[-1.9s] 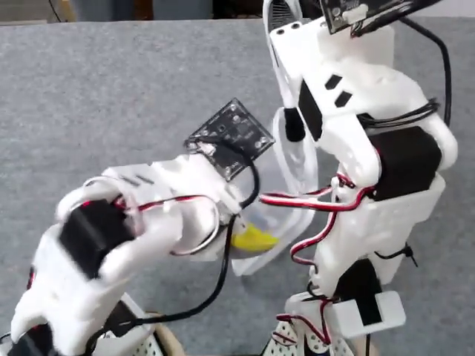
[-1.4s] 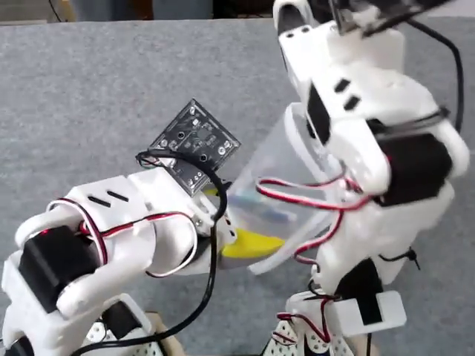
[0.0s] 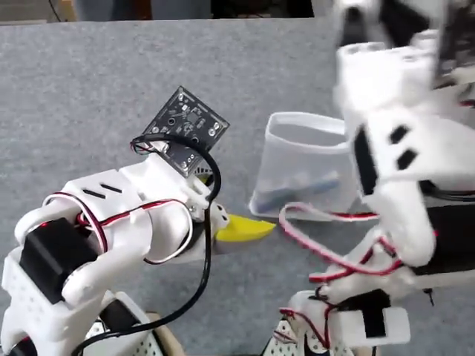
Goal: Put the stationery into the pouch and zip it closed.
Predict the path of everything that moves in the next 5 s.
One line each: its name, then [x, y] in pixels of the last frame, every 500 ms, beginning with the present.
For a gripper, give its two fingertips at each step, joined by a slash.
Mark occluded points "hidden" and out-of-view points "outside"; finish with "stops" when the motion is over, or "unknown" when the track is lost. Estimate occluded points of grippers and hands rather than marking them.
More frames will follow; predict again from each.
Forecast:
translucent zipper pouch: [309, 168] [252, 206] [222, 208] [221, 199] [224, 205] [226, 208] [226, 202] [226, 202] [232, 197] [239, 189] [237, 188]
left gripper: [276, 225]/[218, 176] [252, 226]/[191, 176] [229, 238]/[167, 187] [220, 243]/[165, 197] [214, 237]/[170, 201] [210, 231]/[178, 202] [220, 227]/[194, 194] [219, 220]/[203, 198] [220, 217]/[212, 204] [219, 217]/[213, 208] [218, 216]/[214, 210]
right gripper: [352, 9]/[361, 0] [219, 53]/[219, 31] [193, 57]/[192, 32] [209, 62]/[210, 37] [223, 85]/[224, 60] [234, 104]/[235, 78] [235, 104]/[236, 78] [235, 108]/[237, 83] stops

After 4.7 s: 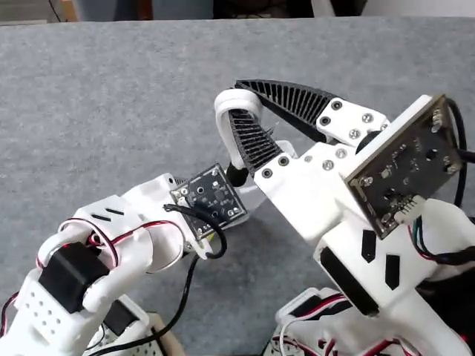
translucent zipper pouch: [238, 189] [237, 187] [230, 191] [221, 197] [213, 197] [215, 197] [219, 195] [214, 195] [220, 185] [233, 172] [240, 172]
left gripper: [219, 217]/[214, 209] [217, 216]/[214, 210] [210, 217]/[206, 211] [201, 228]/[197, 222] [198, 229]/[194, 223] [200, 229]/[195, 223] [202, 228]/[197, 222] [203, 213]/[198, 208] [220, 192]/[206, 177] [241, 195]/[208, 154] [221, 207]/[186, 163]
right gripper: [235, 108]/[237, 84] [235, 110]/[237, 85] [312, 73]/[318, 54] [344, 52]/[356, 41] [349, 46]/[357, 36] [364, 63]/[371, 55] [388, 82]/[396, 75] [395, 95]/[401, 90] [394, 104]/[401, 99] [391, 107]/[398, 103] [385, 123]/[393, 119]

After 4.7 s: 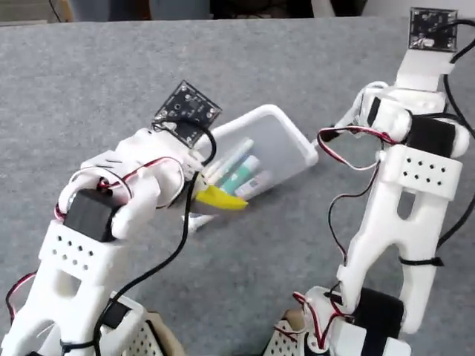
translucent zipper pouch: [237, 168] [242, 176] [246, 183] [249, 190] stops
left gripper: [248, 204]/[206, 150] [204, 209]/[172, 172] [160, 215]/[137, 195] [125, 220]/[111, 214] [128, 226]/[116, 221] [130, 232]/[121, 229] [135, 238]/[124, 234] [146, 240]/[122, 233] [152, 241]/[119, 231] [147, 239]/[120, 232] [131, 239]/[125, 236]
right gripper: [390, 108]/[397, 104] [382, 133]/[390, 130] [375, 159]/[383, 156] [367, 184]/[376, 181] [361, 204]/[368, 201] [354, 224]/[361, 222] [349, 239]/[356, 238] [350, 235]/[368, 229] [341, 227]/[382, 204] [332, 228]/[353, 218] [327, 232]/[335, 230]

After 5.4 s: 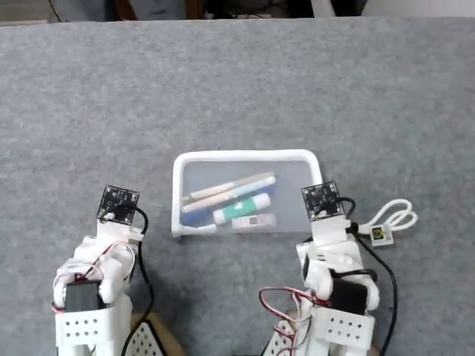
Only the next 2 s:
left gripper: [131, 239]/[125, 236] [117, 237]/[111, 236] [117, 237]/[111, 235] [133, 238]/[127, 236] [148, 240]/[142, 237]

